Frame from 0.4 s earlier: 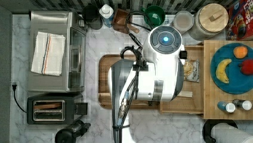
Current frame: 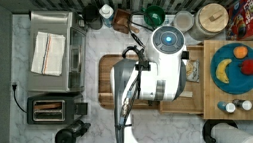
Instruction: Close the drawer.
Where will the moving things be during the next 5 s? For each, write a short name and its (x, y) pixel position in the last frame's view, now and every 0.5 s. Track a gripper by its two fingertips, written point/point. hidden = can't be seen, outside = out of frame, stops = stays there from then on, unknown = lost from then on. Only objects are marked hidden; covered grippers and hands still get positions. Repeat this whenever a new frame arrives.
wooden drawer with black handle: (181, 79) (181, 79) (181, 79) (181, 79) (181, 79) (181, 79) (181, 79) (183, 79) (189, 79) (203, 79) (218, 79)
bag of chips: (181, 70) (181, 70) (181, 70) (181, 70) (181, 70) (181, 70) (181, 70) (183, 70) (189, 70) (203, 70) hidden
pale rectangular bar: (181, 94) (181, 94) (181, 94) (181, 94) (181, 94) (181, 94) (181, 94) (183, 94) (189, 94) (203, 94) hidden
gripper: (153, 68)/(149, 64) (154, 73)/(145, 65) (149, 74)/(132, 66) (130, 77)/(121, 75) (125, 69)/(122, 68) (134, 74)/(131, 74) (146, 78)/(143, 78) (151, 77)/(148, 77) (155, 78)/(152, 78) (170, 78)/(167, 79) (190, 77)/(187, 77)

